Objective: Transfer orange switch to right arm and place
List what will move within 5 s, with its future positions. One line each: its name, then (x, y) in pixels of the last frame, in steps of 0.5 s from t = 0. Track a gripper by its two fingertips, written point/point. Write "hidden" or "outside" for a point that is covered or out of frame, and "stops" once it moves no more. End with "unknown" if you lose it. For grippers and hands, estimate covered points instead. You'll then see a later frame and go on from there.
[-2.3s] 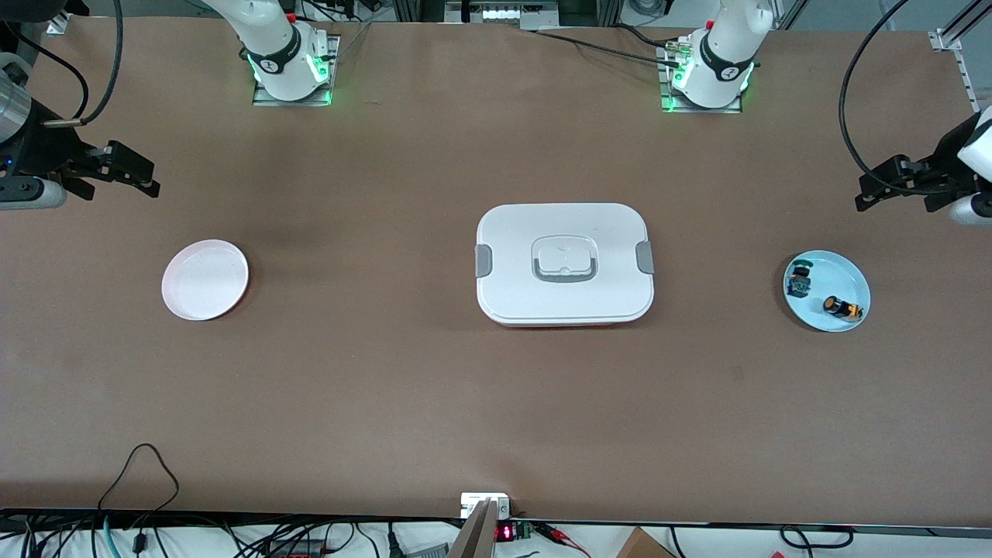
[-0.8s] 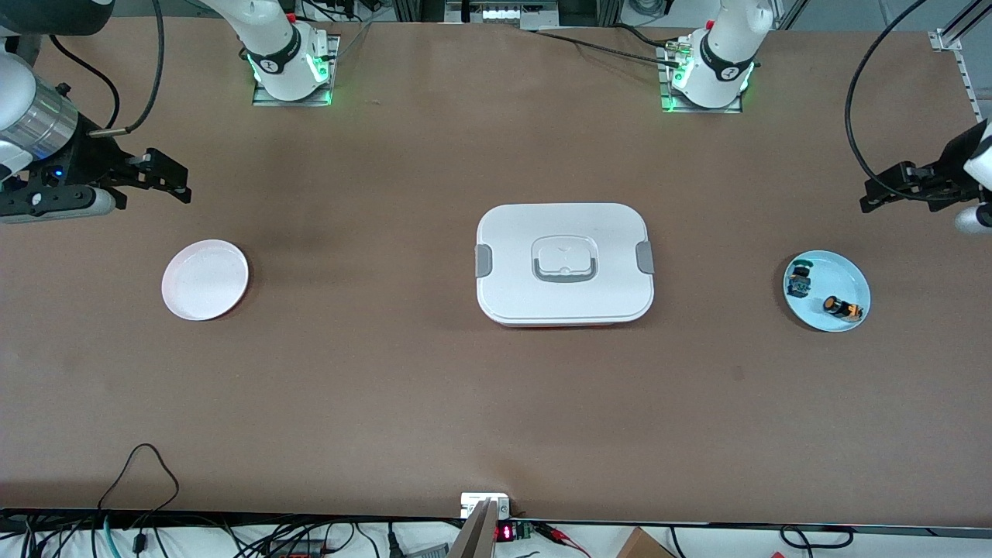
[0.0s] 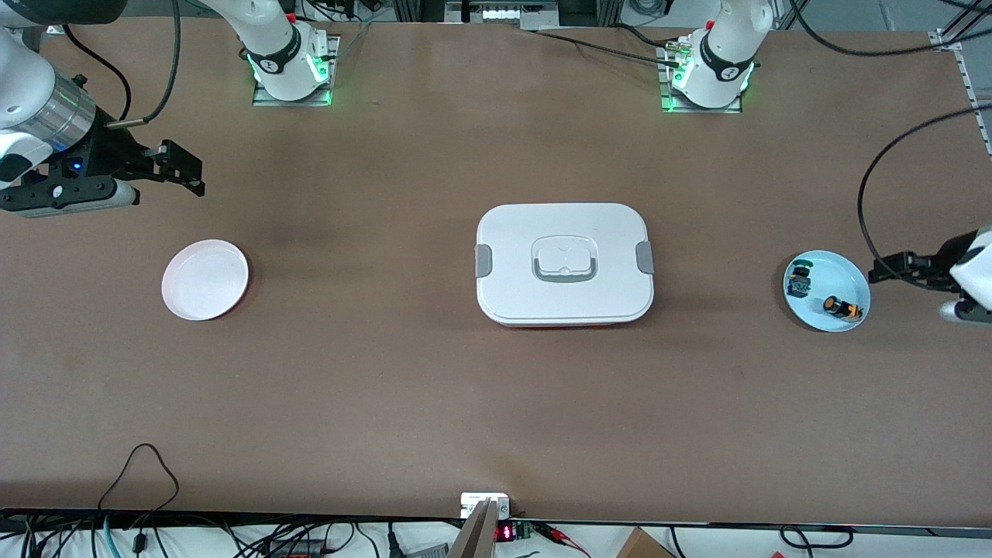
orange and black switch: (842, 307) (842, 307) (842, 307) (842, 307) (842, 307) (842, 307) (842, 306) (843, 301) (825, 284) (764, 267) (690, 265)
robot's left gripper: (872, 278)/(925, 284) (868, 295)/(915, 305) (855, 301)/(897, 313) (841, 302)/(881, 315) (828, 301)/(866, 315) (827, 300)/(865, 313) (825, 301)/(862, 313) (827, 304)/(854, 313) (839, 279)/(865, 292) (755, 258)/(765, 277) (684, 241)/(680, 270)

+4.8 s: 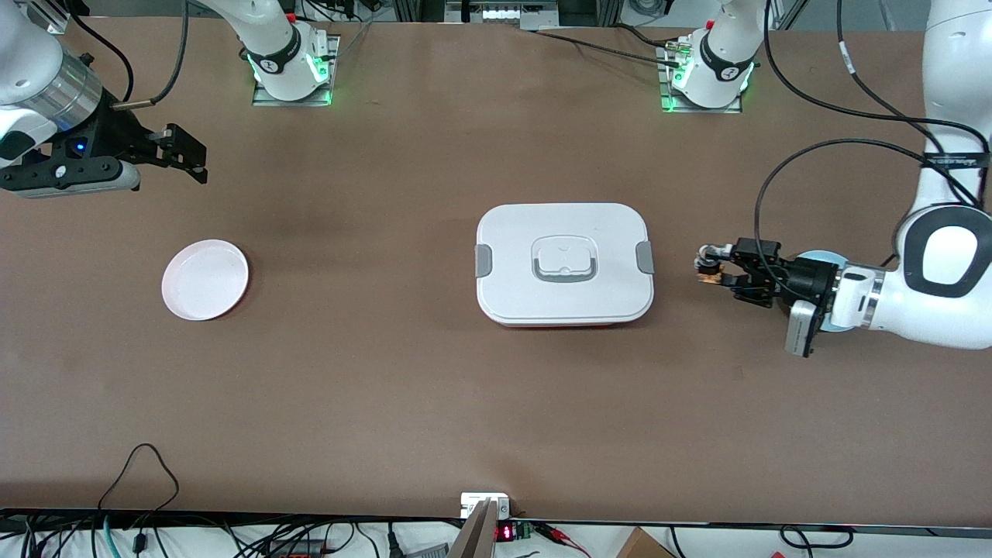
orange and black switch: (710, 265) (662, 265) (614, 265) (574, 265) (571, 262) (569, 260) (569, 260) (569, 260) (568, 260) (560, 260) (555, 259)
robot's left gripper: (706, 251)/(709, 275) (649, 235)/(640, 272) (583, 243)/(575, 287) (575, 240)/(567, 283) (570, 237)/(561, 279) (570, 237)/(561, 280) (570, 238)/(561, 280) (570, 238)/(561, 281) (569, 238)/(560, 280) (562, 238)/(553, 281) (554, 238)/(546, 281)
robot's right gripper: (141, 187)/(202, 181) (159, 184)/(217, 175) (232, 169)/(274, 149) (305, 163)/(327, 140) (374, 198)/(378, 178) (452, 235)/(450, 217) (511, 242)/(512, 230) (536, 269)/(538, 261) (556, 276)/(560, 269) stops

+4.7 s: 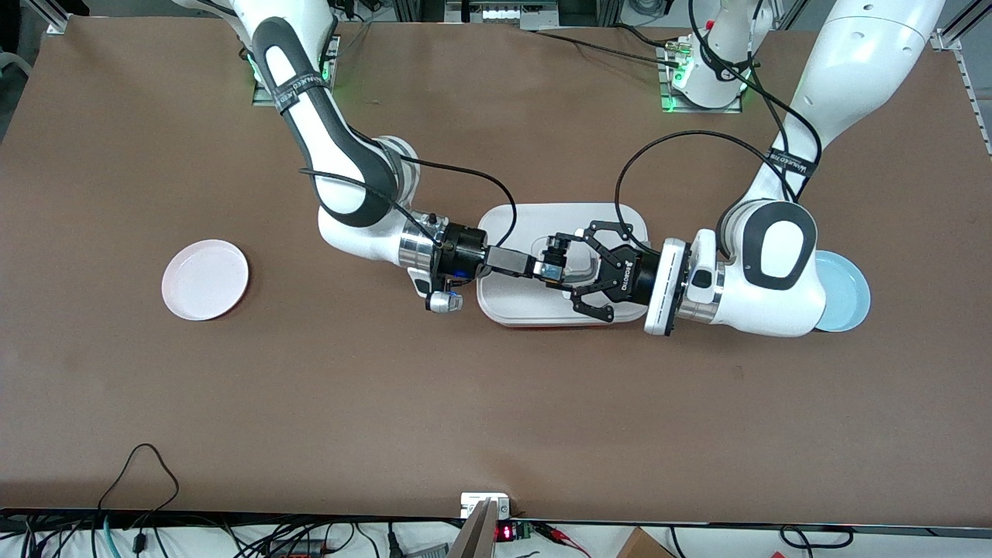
orange and black switch: (555, 259) (555, 260) (555, 260) (523, 267) (436, 266) (290, 220) (151, 172) (137, 209) (157, 239) (184, 256) (204, 268)
robot's left gripper: (555, 238)/(547, 281) (554, 238)/(546, 282) (561, 232)/(550, 290) (588, 222)/(576, 282) (625, 203)/(625, 255) (662, 198)/(685, 237) (715, 188)/(757, 218) (746, 203)/(799, 227) (759, 210)/(816, 231) (819, 222)/(886, 233) (849, 206)/(911, 213)
robot's right gripper: (559, 274)/(562, 272) (565, 275)/(567, 273) (566, 275)/(567, 275) (544, 283)/(546, 282) (457, 287)/(460, 283) (303, 251)/(313, 243) (147, 198)/(167, 193) (136, 236)/(155, 232) (152, 258)/(170, 255) (178, 278)/(194, 276) (196, 284)/(210, 281)

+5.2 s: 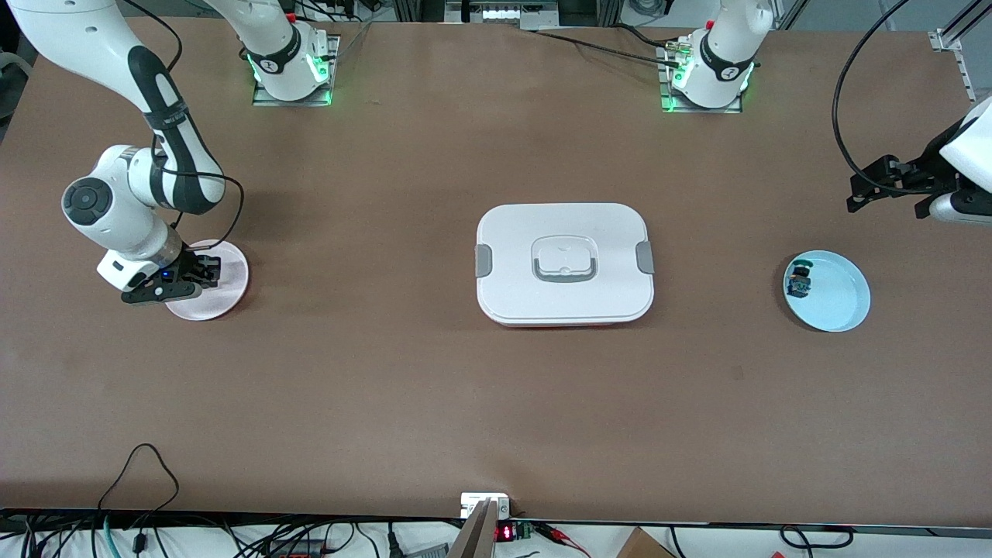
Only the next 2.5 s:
robot's left gripper: (850, 207)/(913, 213) (845, 206)/(908, 212) (843, 205)/(906, 211) (842, 204)/(905, 209) (842, 203)/(905, 208) (831, 191)/(894, 197)
robot's right gripper: (200, 286)/(214, 284) (203, 288)/(221, 286) (176, 295)/(219, 291) (135, 278)/(187, 272) (90, 225)/(149, 216) (96, 219)/(154, 209)

